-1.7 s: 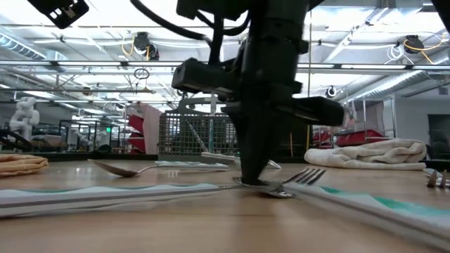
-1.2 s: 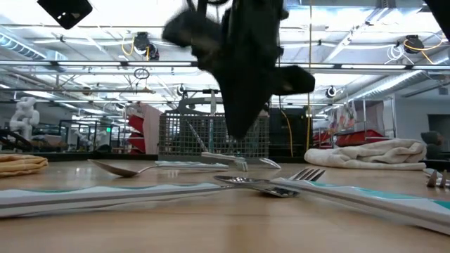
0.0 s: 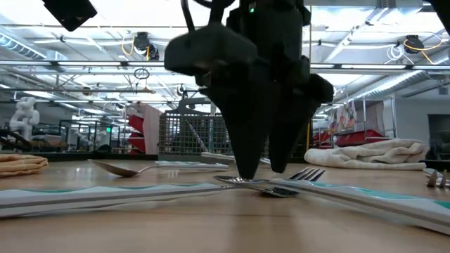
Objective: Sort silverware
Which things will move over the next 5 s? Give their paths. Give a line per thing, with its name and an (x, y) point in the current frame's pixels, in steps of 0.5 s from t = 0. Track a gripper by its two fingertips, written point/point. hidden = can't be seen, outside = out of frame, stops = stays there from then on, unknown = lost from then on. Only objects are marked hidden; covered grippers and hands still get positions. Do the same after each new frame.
small spoon with teal and white handle: (330, 196) (329, 196) (327, 196) (314, 174) (262, 110) (213, 55) (194, 53) (193, 95) (194, 120) (195, 131) (195, 134)
robot's left gripper: (95, 16)/outside (95, 17)/outside (96, 17)/outside (97, 17)/outside (99, 18)/outside (108, 20)/outside (126, 23)/(124, 8) (131, 32)/(135, 22) (133, 35)/(137, 26) (133, 34)/(137, 24) (134, 33)/(136, 21)
robot's right gripper: (246, 182)/(273, 176) (263, 224)/(282, 214) (267, 216)/(268, 216) (250, 164)/(250, 164) (219, 90)/(219, 90) (205, 33)/(205, 33) (193, 36)/(193, 36) (188, 75)/(188, 75) (187, 91)/(187, 91) (187, 75)/(192, 77) (241, 51)/(242, 54)

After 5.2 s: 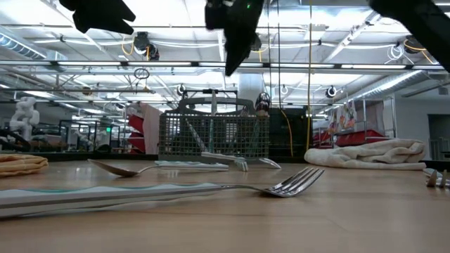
large spoon with teal and white handle: (241, 160) (241, 160) (241, 160) (241, 160) (241, 160) (241, 160) (252, 114) (263, 68) (295, 31) (274, 60) (267, 76)
robot's left gripper: (134, 33)/(135, 20) (131, 36)/(132, 24) (131, 37)/(132, 25) (134, 40)/(136, 29) (135, 41)/(138, 30) (134, 42)/(137, 32) (134, 42)/(137, 32) (134, 42)/(137, 32) (133, 43)/(138, 34) (130, 46)/(134, 39) (130, 46)/(135, 40)
robot's right gripper: (227, 73)/(227, 76) (232, 121)/(232, 123) (249, 136)/(249, 138) (245, 115)/(246, 116) (250, 131)/(249, 131) (250, 165)/(250, 164) (253, 169)/(253, 169) (263, 74)/(263, 74) (300, 31)/(300, 31) (281, 56)/(281, 56) (272, 72)/(272, 72)

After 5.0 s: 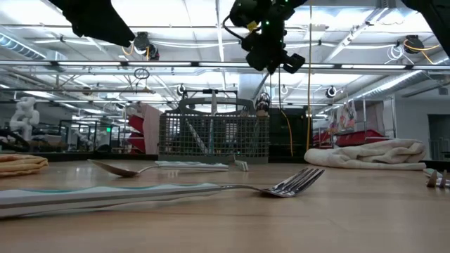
large spoon with teal and white handle: (267, 76) (273, 84) (267, 98) (260, 118) (257, 126) stops
fork with teal and white handle: (438, 178) (438, 178) (438, 178) (438, 178) (438, 178) (438, 178) (438, 178) (438, 178) (424, 177) (406, 177) (337, 113)
robot's left gripper: (130, 46)/(135, 40) (129, 48)/(133, 43) (128, 49)/(132, 44) (128, 49)/(131, 44) (128, 49)/(131, 44) (129, 48)/(132, 39) (134, 40)/(135, 25) (134, 39)/(135, 24) (132, 39)/(132, 23) (135, 41)/(135, 27) (135, 41)/(135, 27)
robot's right gripper: (272, 72)/(272, 72) (277, 79)/(277, 79) (274, 87)/(274, 87) (274, 90)/(268, 87) (273, 76)/(266, 70) (255, 36)/(256, 34) (326, 79)/(326, 81) (406, 139)/(430, 134) (405, 194)/(438, 195) (400, 196)/(413, 195) (342, 145)/(342, 145)

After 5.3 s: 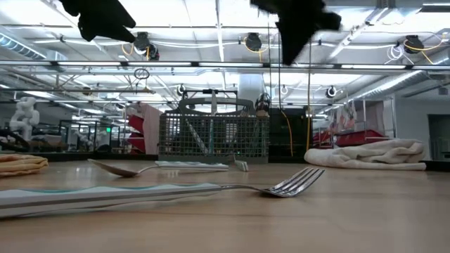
fork with teal and white handle: (287, 65) (272, 30) (258, 43) (245, 74) (239, 98) (236, 118) (234, 129) stops
robot's left gripper: (135, 41)/(135, 27) (136, 41)/(138, 29) (138, 41)/(142, 30) (137, 41)/(142, 30) (137, 42)/(141, 31) (137, 42)/(141, 31) (137, 41)/(140, 30) (152, 69)/(161, 55) (160, 137)/(170, 132) (188, 144)/(198, 143) (186, 166)/(194, 168)
robot's right gripper: (287, 69)/(287, 69) (280, 25)/(280, 25) (263, 39)/(263, 39) (250, 70)/(250, 70) (250, 82)/(250, 82) (253, 85)/(250, 84) (251, 75)/(245, 69) (267, 3)/outside outside outside outside

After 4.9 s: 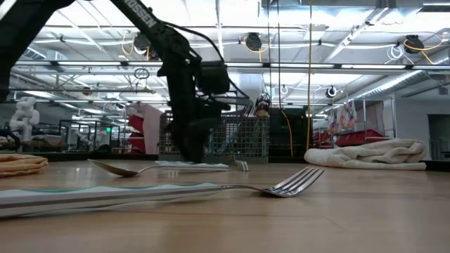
table knife with teal and white handle: (197, 164) (192, 163) (196, 131) (207, 78) (203, 40) (198, 68) (201, 104) (207, 122) (211, 122) stops
robot's left gripper: (188, 162)/(197, 164) (186, 178)/(187, 178) (184, 147)/(184, 146) (209, 80)/(209, 80) (205, 33)/(205, 32) (198, 76)/(199, 76) (200, 97)/(202, 96) (198, 95)/(203, 93) (191, 42)/(191, 33) (154, 80)/(154, 72) (139, 126)/(138, 121)

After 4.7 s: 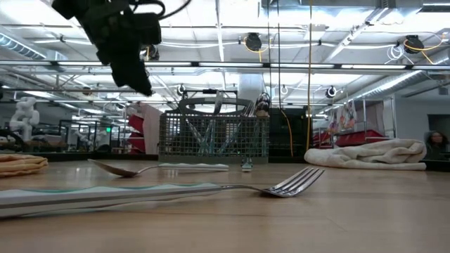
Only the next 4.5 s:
large spoon with teal and white handle: (158, 168) (158, 168) (158, 168) (160, 168) (166, 145) (185, 96) (213, 57) (231, 46) (238, 49) (237, 71)
robot's left gripper: (149, 95)/(148, 88) (147, 128)/(147, 122) (157, 153)/(157, 150) (158, 176)/(157, 174) (143, 182)/(142, 182) (173, 93)/(173, 93) (205, 51)/(205, 51) (230, 40)/(230, 40) (236, 38)/(236, 38) (236, 69)/(236, 69)

